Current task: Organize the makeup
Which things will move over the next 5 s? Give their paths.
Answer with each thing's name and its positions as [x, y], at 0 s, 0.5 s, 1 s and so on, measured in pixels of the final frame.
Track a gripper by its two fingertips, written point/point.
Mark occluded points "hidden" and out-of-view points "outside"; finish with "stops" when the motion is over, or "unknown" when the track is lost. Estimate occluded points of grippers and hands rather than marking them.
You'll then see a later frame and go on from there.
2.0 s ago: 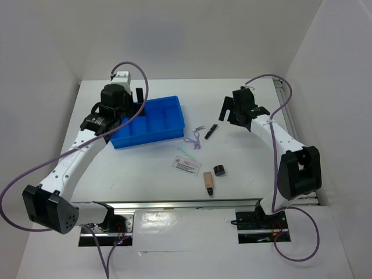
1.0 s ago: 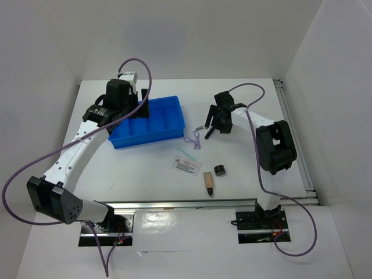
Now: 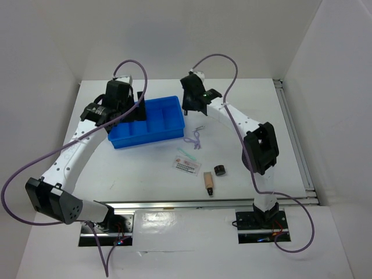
slim black makeup tube: [187, 108] [171, 117] [174, 117] stops
silver hair clip: [199, 128] [199, 128] [199, 128] [199, 128] [199, 128] [199, 128] [200, 125] [198, 112] [168, 114] [170, 124] [170, 124]
robot's left gripper: [123, 116]/[144, 114] [112, 113]/[133, 107] [114, 113]/[135, 108] [115, 115]/[135, 110] [114, 116]/[134, 111] [114, 116]/[134, 111] [113, 116]/[133, 111] [112, 116]/[133, 112] [112, 118]/[133, 113] [117, 121]/[137, 116] [125, 124]/[145, 120]
robot's right gripper: [187, 106]/[187, 106] [166, 106]/[178, 105] [193, 101]/[204, 102] [198, 118]/[209, 123] [197, 121]/[208, 127] [194, 123]/[203, 128] [202, 123]/[202, 123] [200, 109]/[200, 109] [167, 105]/[173, 105] [190, 118]/[203, 119] [212, 157]/[231, 159]

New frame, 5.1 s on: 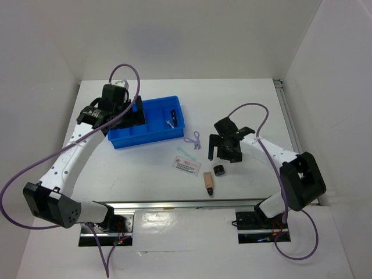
round black jar: [219, 170] [219, 170] [219, 170] [216, 156] [195, 123] [162, 111] [155, 112] [157, 119] [158, 123] stops
beige foundation tube: [209, 183] [209, 183] [209, 183] [209, 183] [209, 183] [209, 183] [209, 183] [209, 183] [205, 177] [195, 158] [184, 140]
robot's left gripper: [126, 124]/[145, 120] [127, 125]/[146, 121] [128, 125]/[147, 121] [128, 126]/[147, 122] [122, 122]/[142, 117] [116, 114]/[135, 106] [118, 116]/[137, 108] [117, 116]/[137, 108] [119, 116]/[139, 110] stops
robot's right gripper: [212, 159]/[230, 161] [213, 165]/[229, 167] [215, 168]/[226, 168] [216, 164]/[226, 165] [182, 111]/[191, 112] [154, 107]/[163, 106] [149, 111]/[159, 109] [160, 107]/[170, 106] [200, 165]/[219, 165] [203, 179]/[213, 179] [194, 151]/[201, 151]

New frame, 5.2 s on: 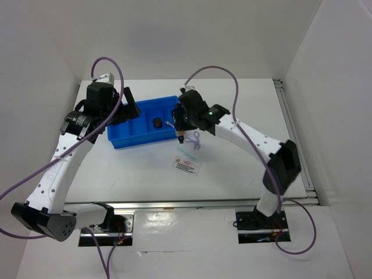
beige foundation tube: [180, 132] [164, 119] [153, 111] [151, 109] [151, 109] [151, 109] [151, 109] [151, 108] hidden [150, 111] [151, 114]
robot's left gripper: [119, 116]/[139, 110] [116, 120]/[136, 114] [115, 122]/[135, 115] [116, 123]/[135, 117] [143, 114]/[150, 112] [141, 106]/[155, 101] [139, 106]/[151, 100] [145, 107]/[152, 104] [148, 114]/[155, 113] [143, 105]/[154, 104] [139, 107]/[146, 105]
robot's right gripper: [176, 126]/[183, 125] [151, 110]/[157, 110] [147, 110]/[159, 108] [158, 107]/[161, 106] [186, 111]/[190, 111] [210, 119]/[217, 120] [211, 127]/[218, 128] [212, 127]/[219, 128] [212, 128]/[219, 128] [211, 130]/[218, 131] [212, 131]/[218, 132]

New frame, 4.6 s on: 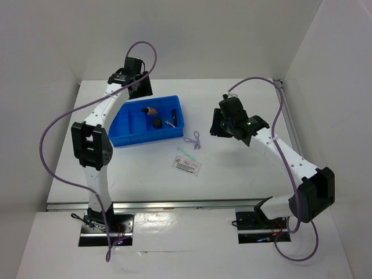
beige foundation tube: [150, 111] [151, 115] [154, 117] stops
lilac eyelash curler: [194, 140] [194, 140] [194, 140] [194, 140] [194, 140] [194, 140] [196, 138] [192, 124] [144, 105] [143, 111] [142, 116]
robot's left gripper: [138, 97]/[150, 95] [142, 109]/[148, 107] [149, 118]/[156, 117] [171, 125]/[175, 126] [144, 113]/[154, 112] [135, 114]/[145, 113] [135, 115]/[145, 113] [131, 111]/[142, 109] [110, 102]/[124, 97] stops
robot's right gripper: [211, 131]/[218, 132] [212, 131]/[219, 132] [211, 132]/[218, 133] [208, 133]/[219, 134] [193, 146]/[210, 144] [192, 143]/[203, 142] [200, 142]/[203, 141] [197, 122]/[200, 122] [147, 111]/[150, 111] [139, 115]/[144, 114] [140, 118]/[150, 116]

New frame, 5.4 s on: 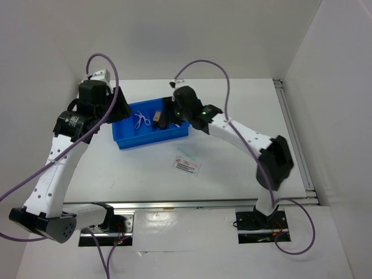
mint green eyebrow razor: [187, 154] [187, 154] [187, 154] [187, 154] [194, 154] [192, 139] [160, 117] [147, 117] [143, 125] [140, 131] [140, 131]
robot's left gripper: [119, 113]/[132, 109] [152, 143]/[162, 144] [146, 137]/[157, 136] [145, 137]/[157, 137] [145, 137]/[157, 137] [141, 130]/[153, 128] [128, 118]/[139, 116] [124, 122]/[136, 119] [120, 125]/[135, 121] [118, 123]/[133, 120] [121, 122]/[137, 119]
robot's right gripper: [163, 117]/[174, 115] [192, 152]/[205, 150] [182, 151]/[193, 148] [181, 150]/[189, 147] [191, 148]/[193, 148] [196, 136]/[197, 135] [153, 103]/[155, 103] [140, 108]/[142, 108] [133, 113]/[145, 111] [169, 129]/[186, 121] [182, 162]/[194, 149]

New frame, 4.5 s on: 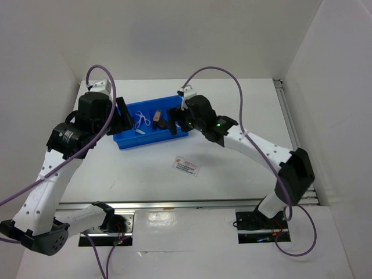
clear false eyelash box: [187, 166] [187, 166] [187, 166] [187, 166] [183, 160] [139, 123] [126, 119] [122, 121] [125, 126] stops
robot's left gripper: [117, 123]/[133, 120] [121, 122]/[136, 119] [123, 122]/[138, 119] [123, 121]/[139, 118] [121, 119]/[137, 117] [106, 95]/[123, 91] [109, 105]/[125, 101] [109, 108]/[125, 104] [109, 109]/[125, 106] [104, 109]/[120, 104] [120, 117]/[136, 114]
robot's right gripper: [167, 126]/[184, 119] [182, 162]/[194, 149] [180, 171]/[190, 157] [178, 168]/[186, 158] [179, 166]/[188, 156] [128, 117]/[138, 109] [116, 118]/[126, 113] [114, 117]/[124, 114] [113, 117]/[127, 113] [127, 101]/[145, 97] [228, 134]/[248, 138]

